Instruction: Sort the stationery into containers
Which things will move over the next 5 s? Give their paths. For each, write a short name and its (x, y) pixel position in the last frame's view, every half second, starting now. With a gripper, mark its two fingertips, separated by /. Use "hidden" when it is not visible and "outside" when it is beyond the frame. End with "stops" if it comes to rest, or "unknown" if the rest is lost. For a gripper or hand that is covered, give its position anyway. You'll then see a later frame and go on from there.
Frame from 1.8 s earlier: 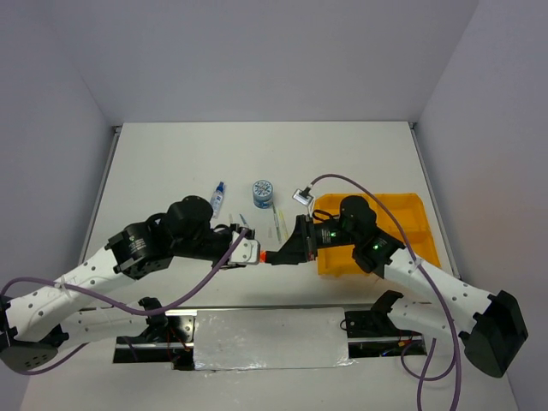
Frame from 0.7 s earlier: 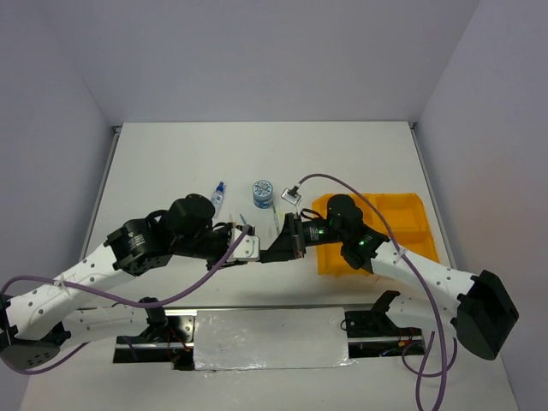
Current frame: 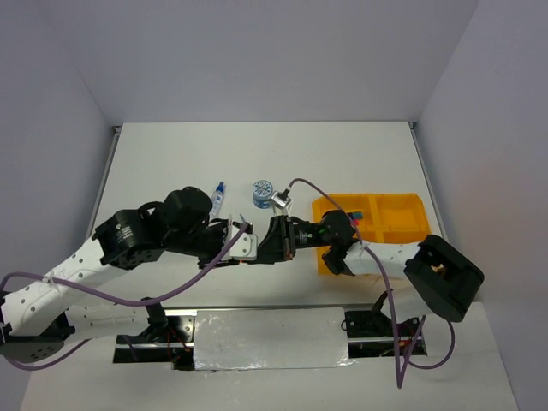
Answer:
black and orange highlighter: (255, 259) (239, 249) (265, 226) (297, 204) (333, 199) hidden (337, 222) hidden hidden hidden hidden
orange highlighter cap: (240, 259) (224, 249) (252, 221) (288, 195) (329, 188) hidden hidden hidden hidden hidden hidden
robot's left gripper: (243, 249)/(241, 263) (275, 221)/(274, 245) (225, 166)/(254, 194) (196, 178)/(231, 190) (202, 205)/(234, 218) (199, 204)/(231, 217) (181, 206)/(214, 216) (152, 213)/(186, 213) (143, 213)/(177, 209) stops
robot's right gripper: (247, 260)/(246, 260) (235, 254)/(235, 255) (253, 233)/(253, 231) (295, 202)/(298, 202) (349, 204)/(352, 207) (349, 205)/(357, 215) (320, 183)/(346, 198) (291, 219)/(317, 211) (294, 222)/(321, 212) (304, 225)/(332, 215) (310, 224)/(338, 215)

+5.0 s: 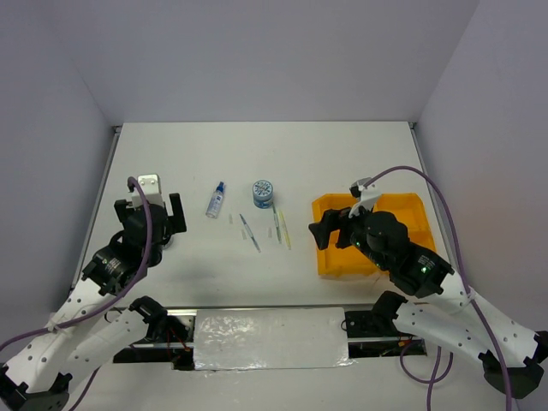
robot's right gripper: (310, 225)/(338, 216) (313, 223)/(342, 214) (314, 219)/(343, 210) (319, 220)/(348, 211) (321, 220)/(350, 211) (323, 220)/(352, 211) (324, 221)/(353, 212) (321, 221)/(350, 212) (305, 226)/(332, 217) (288, 219)/(303, 214) (286, 223)/(297, 220)

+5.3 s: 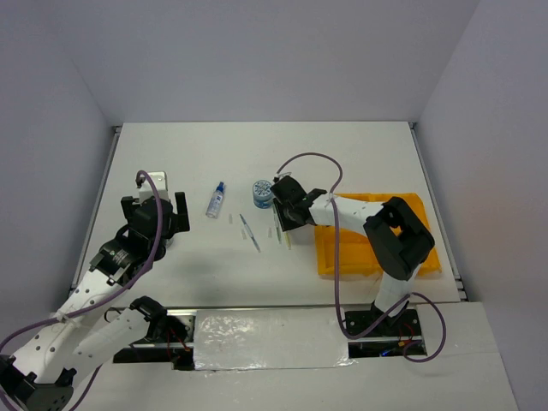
thin yellow pen: (285, 229) (285, 229) (288, 227) (296, 221) (304, 219) (306, 224) (306, 228) (258, 251) (232, 246) (231, 244) (232, 241)
small translucent pen cap: (230, 219) (230, 219) (230, 219) hidden hidden hidden hidden hidden (224, 207) stops
robot's left gripper: (145, 213)/(179, 210) (145, 213)/(179, 210) (147, 212)/(181, 210) (187, 215)/(217, 212) (215, 211)/(232, 209) (222, 216)/(233, 215) (227, 217)/(229, 217) (223, 190)/(225, 190) (220, 201)/(222, 201) stops
robot's right gripper: (285, 226)/(293, 224) (283, 226)/(290, 224) (286, 227)/(288, 226) (297, 219)/(297, 219) (305, 222)/(305, 222) (307, 225)/(307, 225) (306, 228)/(306, 228) (261, 250)/(261, 250) (231, 245)/(231, 245) (230, 245)/(230, 245) (233, 241)/(233, 241)

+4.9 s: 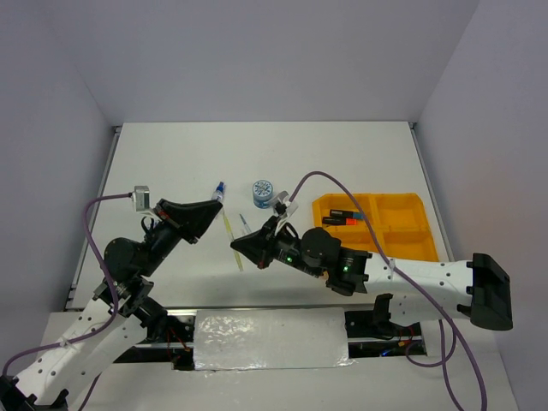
thin yellow pen: (232, 241) (232, 238) (229, 234) (227, 229) (224, 226) stops
robot's left gripper: (219, 201)/(220, 202) (220, 201)/(221, 202) (219, 200)/(220, 201) (220, 200)/(221, 201) (216, 199)/(222, 204) (225, 206)/(226, 207) (231, 212)/(232, 214) (224, 202)/(233, 226) (217, 182)/(229, 196) (225, 195)/(229, 199) (226, 197)/(227, 198)
robot's right gripper: (232, 242)/(232, 242) (233, 240)/(233, 240) (227, 234)/(227, 234) (226, 229)/(226, 229) (224, 226)/(224, 226) (223, 225)/(223, 225) (218, 232)/(219, 230) (217, 233)/(218, 231) (216, 234)/(218, 232) (214, 229)/(216, 227) (218, 225)/(220, 223)

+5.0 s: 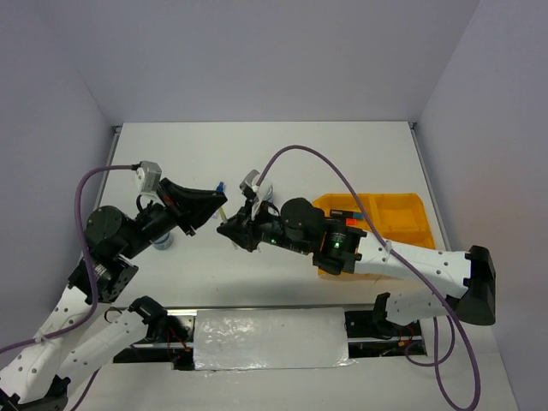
thin yellow pen: (227, 224) (232, 220) (267, 223) (355, 239) (372, 253) (375, 252) (379, 249) (401, 237) (389, 231) (371, 223) (369, 220)
small translucent pen cap: (218, 205) (220, 201) (264, 199) (374, 223) (393, 241) (396, 239) (401, 236) (425, 224) (410, 215) (390, 206) (388, 202)
robot's left gripper: (226, 197)/(227, 198) (221, 194)/(223, 194) (171, 181)/(200, 180) (153, 224)/(187, 223) (137, 229)/(170, 224) stops
robot's right gripper: (218, 225)/(220, 223) (221, 221)/(223, 219) (259, 223)/(261, 222) (347, 240)/(349, 242) (365, 253)/(366, 255) (367, 251)/(368, 253) (371, 247)/(372, 250) (391, 233)/(392, 235) (381, 230)/(383, 232) (361, 223)/(363, 225) (362, 220)/(363, 222)

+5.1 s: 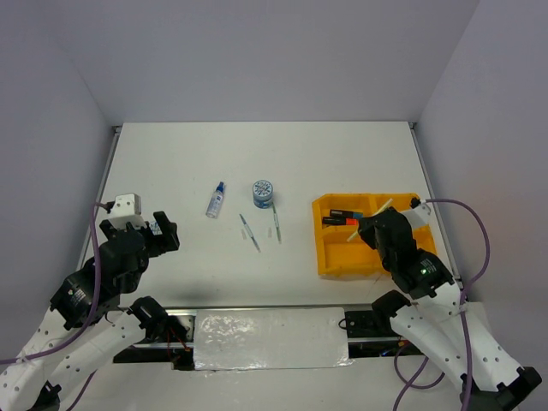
thin yellow pen: (370, 220) (366, 226) (360, 241) (359, 242) (354, 248) (350, 254) (350, 254) (350, 254) (350, 254) hidden (350, 254)
thin blue pen: (250, 233) (250, 233) (250, 233) (250, 233) (250, 233) (250, 233) (250, 233) (250, 233) (250, 232) (251, 228) (253, 220)
robot's left gripper: (141, 228)/(174, 223) (140, 228)/(174, 223) (140, 228)/(174, 223) (140, 228)/(174, 223) (142, 227)/(175, 222) (135, 227)/(168, 220) (130, 226)/(163, 216) (134, 225)/(167, 217) stops
robot's right gripper: (362, 220)/(364, 222) (359, 226)/(361, 228) (359, 239)/(360, 241) (356, 240)/(357, 242) (349, 233)/(358, 249) (310, 209)/(333, 220) (257, 238)/(269, 232) (249, 237)/(258, 231) (250, 238)/(257, 234) (251, 235)/(255, 233) (256, 229)/(256, 229)

